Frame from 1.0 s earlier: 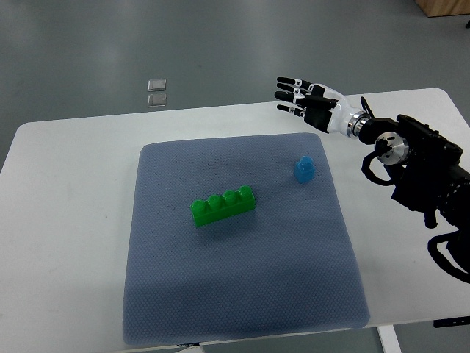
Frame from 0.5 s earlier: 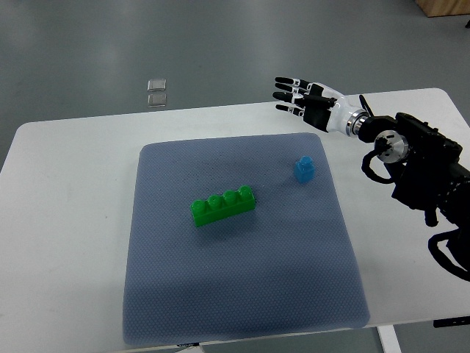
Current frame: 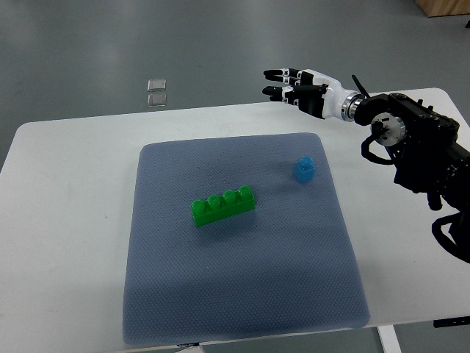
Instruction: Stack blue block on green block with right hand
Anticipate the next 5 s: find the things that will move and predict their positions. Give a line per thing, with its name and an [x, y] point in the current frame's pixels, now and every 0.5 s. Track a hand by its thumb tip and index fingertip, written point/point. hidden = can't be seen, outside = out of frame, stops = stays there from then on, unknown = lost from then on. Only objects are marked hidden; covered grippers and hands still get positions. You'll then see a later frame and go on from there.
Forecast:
small blue block: [305, 170] [305, 170] [305, 170] [305, 170] [305, 170] [303, 170] [303, 169] [289, 168] [252, 169] [222, 171] [225, 182]
white and black robot hand: [286, 95]/[264, 73] [299, 120]/[282, 95] [306, 147]/[288, 124] [307, 177]/[287, 155] [305, 176]/[289, 159] [304, 174]/[289, 160] [304, 173]/[290, 163] [290, 173]/[276, 165] [254, 175]/[239, 167] [224, 178]/[208, 171] [227, 189]/[211, 182]

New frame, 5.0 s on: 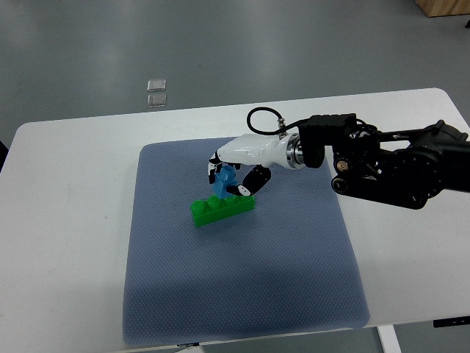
small blue block: [225, 182] [228, 185] [228, 184] [230, 188] [231, 192] [232, 194] [234, 194] [234, 196] [232, 194] stops
white and black robot hand: [227, 189]/[211, 182] [231, 191]/[215, 185] [230, 190]/[214, 184] [231, 194]/[216, 188] [233, 198]/[218, 192] [233, 200]/[218, 194] [238, 202]/[220, 194] [242, 205]/[222, 194] [244, 206]/[221, 191] [241, 200]/[217, 181] [236, 181]/[216, 156]

